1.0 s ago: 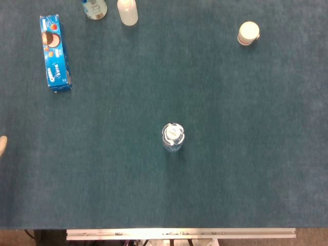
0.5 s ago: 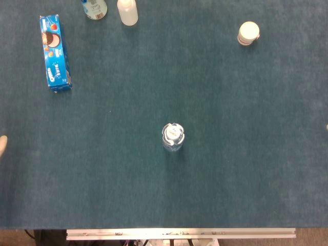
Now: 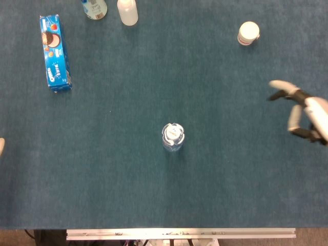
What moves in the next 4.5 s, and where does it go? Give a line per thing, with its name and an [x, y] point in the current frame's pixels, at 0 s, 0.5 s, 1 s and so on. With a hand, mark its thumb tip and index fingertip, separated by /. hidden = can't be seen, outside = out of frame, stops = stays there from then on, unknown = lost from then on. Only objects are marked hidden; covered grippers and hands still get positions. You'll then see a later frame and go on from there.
left robot hand: [2, 139]/[0, 97] outside outside outside outside outside outside outside [5, 138]/[0, 95] [8, 135]/[0, 93]
right robot hand: [297, 107]/[270, 83] [236, 110]/[206, 94] [198, 116]/[168, 104] [188, 122]/[158, 112] [190, 123]/[160, 113] [194, 120]/[164, 109] [197, 120]/[167, 109] [207, 117]/[175, 106] [249, 127]/[240, 75] outside

